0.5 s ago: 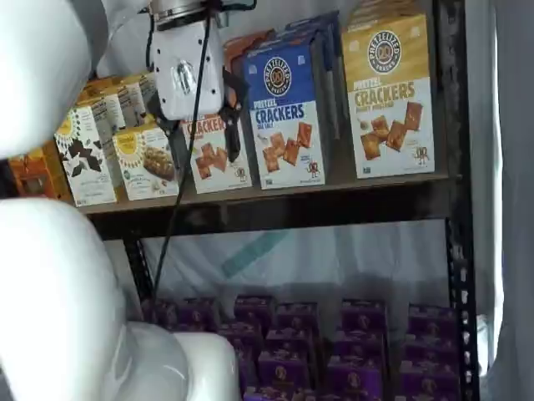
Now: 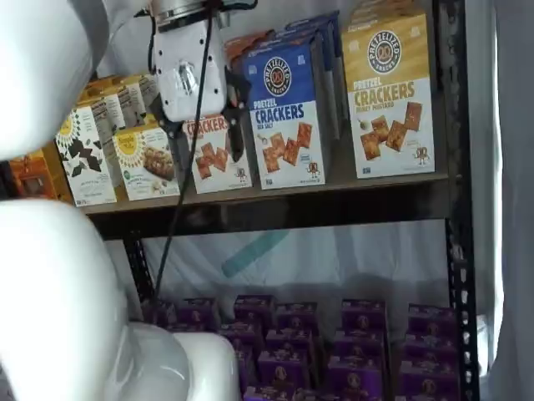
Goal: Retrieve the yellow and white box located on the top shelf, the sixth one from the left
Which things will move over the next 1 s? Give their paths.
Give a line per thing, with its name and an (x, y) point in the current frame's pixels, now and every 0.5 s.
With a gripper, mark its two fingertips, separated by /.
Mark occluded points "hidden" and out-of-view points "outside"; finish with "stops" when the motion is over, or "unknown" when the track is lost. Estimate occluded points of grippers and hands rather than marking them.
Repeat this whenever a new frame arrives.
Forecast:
white gripper with black fingers: (184, 170)/(236, 162) (224, 156)/(278, 141) (267, 133)/(319, 114)

